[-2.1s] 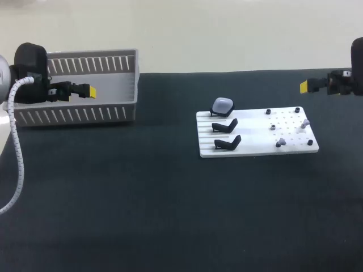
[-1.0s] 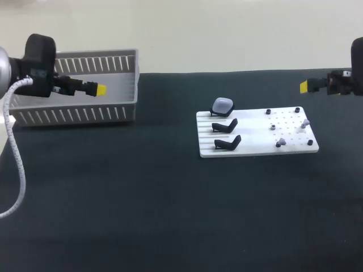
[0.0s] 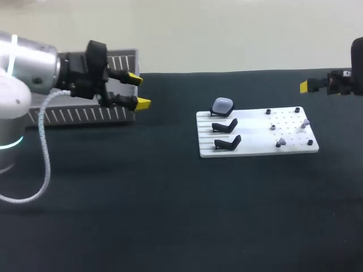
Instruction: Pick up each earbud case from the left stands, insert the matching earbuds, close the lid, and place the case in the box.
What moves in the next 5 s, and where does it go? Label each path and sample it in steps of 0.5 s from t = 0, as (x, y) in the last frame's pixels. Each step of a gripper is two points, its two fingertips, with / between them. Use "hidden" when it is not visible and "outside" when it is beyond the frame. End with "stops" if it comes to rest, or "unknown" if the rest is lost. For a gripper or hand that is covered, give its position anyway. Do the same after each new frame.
robot's left gripper: (140, 83)/(148, 105) (159, 89)/(165, 109) (160, 88)/(166, 107) (165, 91)/(169, 112) (180, 89)/(181, 110) (193, 93)/(194, 114) (199, 97)/(201, 117) (204, 103)/(205, 115) (209, 103)/(211, 115) (213, 103)/(214, 113) (216, 104)/(217, 114)

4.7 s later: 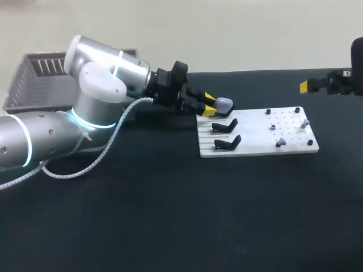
lavender earbud case: (222, 105) (222, 105) (222, 105) (223, 105) (223, 105) (222, 105) (222, 106) (222, 105) (222, 105) (221, 99) (221, 94)
robot's left gripper: (214, 104)/(215, 113) (217, 105)/(218, 114) (219, 105)/(219, 114) (220, 105)/(220, 112) (220, 102)/(220, 109) (219, 106)/(219, 114) (219, 101)/(220, 117) (221, 103)/(221, 113) (221, 105)/(221, 112) (220, 103)/(220, 110) (220, 92)/(220, 99)

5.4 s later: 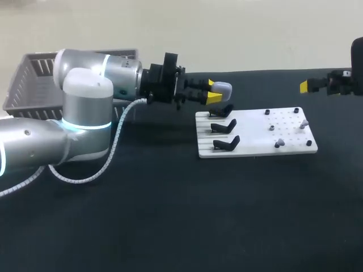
lavender earbud case: (221, 92) (227, 99) (229, 104) stops
robot's left gripper: (221, 90)/(221, 98) (227, 97)/(227, 105) (229, 102)/(229, 110) stops
robot's right gripper: (302, 90)/(328, 92) (302, 90)/(328, 92) (302, 90)/(328, 92) (302, 89)/(327, 90) (273, 101)/(298, 94) (251, 111)/(280, 105) (240, 115)/(272, 109) (234, 113)/(267, 107) (231, 110)/(265, 105) (229, 107)/(262, 103) (237, 94)/(271, 89)

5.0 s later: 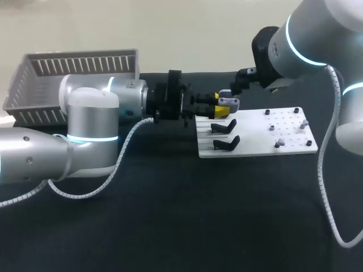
lavender earbud: (305, 123) (305, 123) (305, 123) (305, 123) (305, 123) (305, 123) (305, 123) (305, 123) (305, 123) (296, 113) (287, 104)
robot's right gripper: (237, 94)/(271, 89) (271, 109)/(307, 99) (298, 124)/(331, 110) (290, 133)/(319, 118) (296, 132)/(314, 123) (301, 127)/(312, 121) (301, 127)/(312, 122) (301, 128)/(311, 123) (303, 127)/(309, 124) (291, 113)/(298, 111) (282, 104)/(290, 103)

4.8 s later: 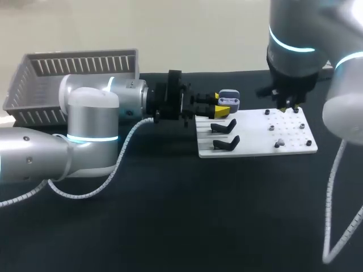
lavender earbud case: (229, 102) (229, 102) (230, 103) (233, 104) (237, 106) stops
lavender earbud: (289, 106) (285, 103) (278, 101) (264, 101) (251, 100) (248, 100) (244, 100) (240, 100) stops
robot's left gripper: (229, 103)/(229, 111) (229, 103)/(229, 111) (231, 102)/(231, 111) (236, 105)/(237, 113) stops
robot's right gripper: (285, 109)/(292, 107) (283, 104)/(290, 102) (274, 99)/(282, 99) (259, 94)/(267, 95) (250, 101)/(257, 102) (250, 100)/(258, 102) (243, 102)/(249, 105) (241, 103)/(247, 105) stops

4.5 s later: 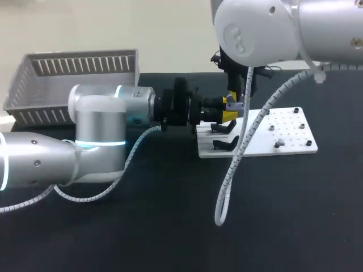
lavender earbud: (281, 142) (281, 142) (281, 142) (281, 142) (281, 142) (281, 142) (281, 142) (281, 142) (281, 142) (281, 142) (282, 129)
robot's right gripper: (241, 101)/(247, 103) (240, 102)/(246, 104) (236, 103)/(246, 107) (229, 93)/(255, 100) (246, 99)/(287, 107) (272, 119)/(309, 131) (276, 134)/(299, 142) (278, 139)/(293, 144) (275, 140)/(289, 145) (276, 143)/(288, 148) (278, 143)/(284, 146)

